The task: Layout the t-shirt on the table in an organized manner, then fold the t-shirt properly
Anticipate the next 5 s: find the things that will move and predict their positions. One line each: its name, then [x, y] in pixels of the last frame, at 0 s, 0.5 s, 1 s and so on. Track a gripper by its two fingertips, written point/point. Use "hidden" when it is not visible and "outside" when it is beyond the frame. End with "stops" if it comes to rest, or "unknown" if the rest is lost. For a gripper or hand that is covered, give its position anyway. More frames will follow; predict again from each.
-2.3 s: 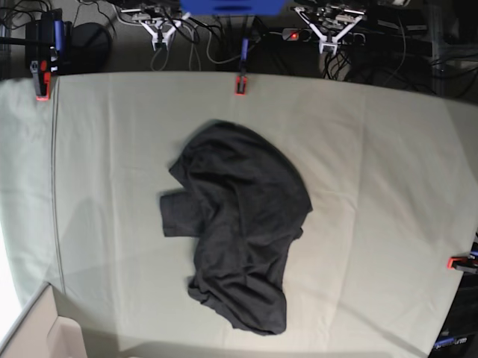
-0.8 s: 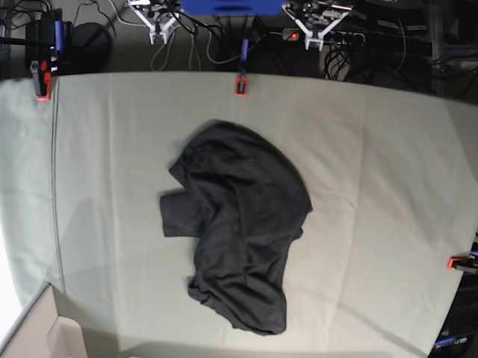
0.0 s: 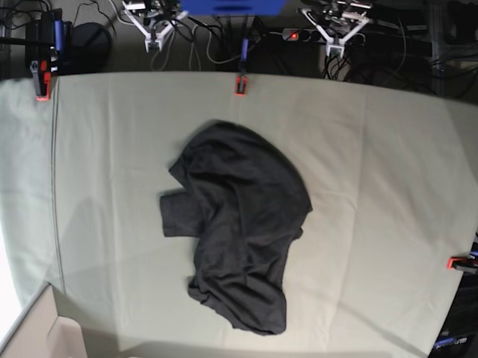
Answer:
dark grey t-shirt: [239, 222] [239, 222] [239, 222] [239, 222] [239, 222] [239, 222] [240, 222] [232, 219] [223, 211] [215, 203] [206, 195]
robot's left gripper: [329, 24]/[328, 24] [331, 31]/[331, 31] [334, 57]/[334, 57] [336, 100]/[336, 100] [347, 122]/[324, 121] [347, 131]/[324, 131] [348, 137]/[325, 137] [348, 143]/[325, 143] [348, 167]/[325, 167] [307, 183]/[270, 181] [295, 189]/[260, 185]
robot's right gripper: [166, 18]/[165, 18] [140, 31]/[138, 31] [127, 67]/[126, 67] [151, 136]/[150, 137] [213, 174]/[194, 179] [205, 173]/[188, 178] [197, 165]/[195, 165] [169, 154]/[167, 154] [113, 122]/[111, 122] [112, 125]/[111, 125] [112, 126]/[110, 126]

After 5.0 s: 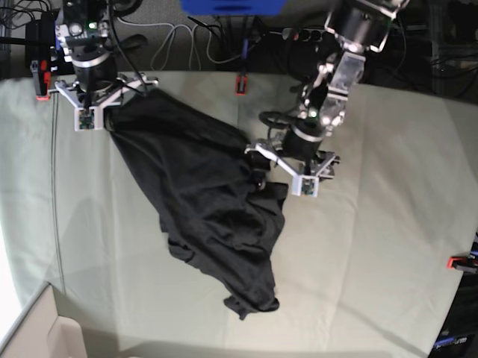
dark grey t-shirt: [206, 195] [205, 195] [205, 196] [211, 197] [269, 199] [273, 177] [273, 177] [273, 177] [273, 177] [269, 177] [239, 172]
robot's left gripper: [295, 189]/[260, 185] [307, 191]/[272, 189] [282, 198]/[281, 198] [325, 195]/[323, 195] [454, 173]/[453, 174] [450, 142]/[450, 142] [457, 166]/[442, 181] [420, 157]/[403, 168] [424, 133]/[407, 143] [423, 138]/[407, 148] [421, 141]/[404, 151]
robot's right gripper: [112, 126]/[110, 126] [108, 132]/[107, 132] [106, 132]/[105, 133] [110, 144]/[108, 144] [183, 149]/[182, 150] [230, 105]/[216, 111] [197, 134]/[173, 143] [191, 201]/[159, 209] [228, 209]/[200, 221] [191, 217]/[189, 218] [93, 179]/[91, 179]

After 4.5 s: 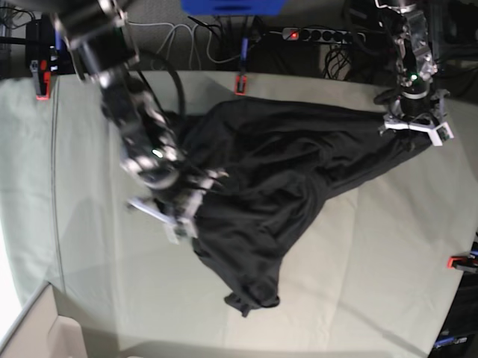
dark grey t-shirt: [269, 177] [239, 172] [232, 157] [232, 157] [232, 157] [233, 157] [239, 157] [257, 166] [269, 171] [271, 170] [270, 178]
robot's left gripper: [423, 138]/[407, 148] [421, 141]/[404, 151] [425, 176]/[408, 188] [306, 245]/[283, 243] [275, 215]/[254, 208] [265, 203]/[263, 202] [350, 238]/[349, 238] [432, 232]/[431, 233] [465, 228]/[464, 228] [471, 199]/[470, 200] [472, 197]/[471, 198]
robot's right gripper: [191, 217]/[189, 218] [93, 179]/[91, 179] [92, 132]/[89, 131] [99, 135]/[79, 132] [95, 143]/[76, 141] [95, 143]/[76, 141] [98, 149]/[78, 146] [94, 161]/[74, 159] [132, 226]/[111, 227] [176, 232]/[153, 237] [166, 240]/[164, 241]

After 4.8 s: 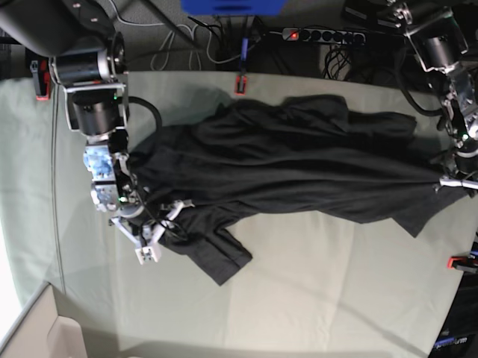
dark grey t-shirt: [272, 170] [267, 189] [262, 208] [258, 224] [258, 224] [258, 224] [258, 224] [258, 224] [260, 223] [267, 218] [279, 208]
robot's left gripper: [472, 194]/[471, 194] [475, 264]/[474, 265] [421, 336]/[420, 336] [418, 318]/[399, 328] [432, 245]/[412, 253] [460, 176]/[444, 188] [449, 161]/[433, 173] [427, 182]/[409, 191] [418, 182]/[417, 183] [446, 165]/[446, 165] [477, 155]/[477, 155]
robot's right gripper: [173, 230]/[163, 231] [121, 303]/[119, 303] [109, 348]/[107, 347] [123, 325]/[103, 322] [117, 243]/[96, 244] [153, 162]/[128, 166] [186, 127]/[160, 131] [196, 131]/[171, 134] [204, 119]/[202, 120] [189, 117]/[186, 118] [188, 79]/[185, 80]

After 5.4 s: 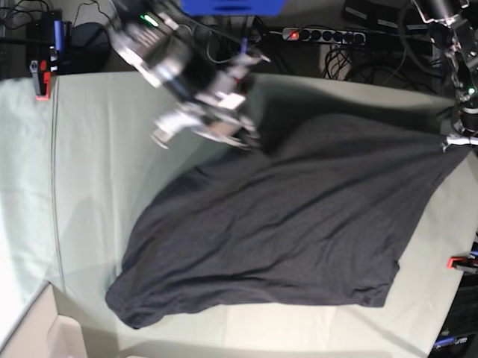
dark grey t-shirt: [290, 221] [292, 222] [292, 222] [292, 222] [292, 222] [286, 218] [273, 209] [269, 204] [269, 194] stops
robot's left gripper: [477, 154]/[477, 154] [476, 148]/[476, 148] [477, 153]/[477, 154] [477, 153]/[477, 153] [477, 153]/[477, 153] [477, 154]/[477, 154] outside outside outside outside outside
robot's right gripper: [255, 140]/[252, 142] [297, 129]/[281, 147] [279, 102]/[259, 124] [272, 114]/[251, 133] [274, 130]/[258, 145] [226, 146]/[225, 147] [115, 139]/[113, 139] [130, 62]/[128, 63] [95, 70]/[93, 71] [91, 69]/[75, 78] [114, 193]/[91, 201]

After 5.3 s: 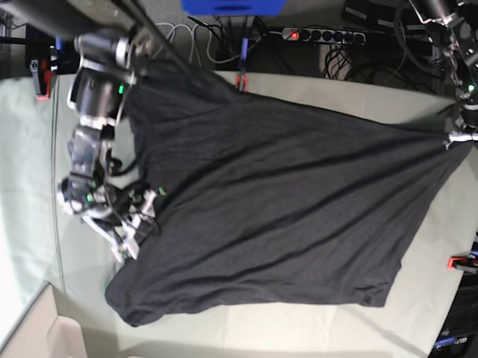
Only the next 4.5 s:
dark grey t-shirt: [267, 194] [267, 194] [270, 194] stops
robot's left gripper: outside outside outside outside [475, 147]/[475, 147] [475, 143]/[475, 143] [476, 143]/[475, 143] [477, 144]/[476, 144] outside outside
robot's right gripper: [151, 212]/[130, 218] [156, 215]/[153, 216] [206, 224]/[204, 225] [196, 241]/[173, 250] [177, 225]/[156, 229] [184, 229]/[163, 233] [201, 225]/[186, 228] [124, 244]/[123, 244] [164, 221]/[161, 222] [216, 191]/[198, 202]

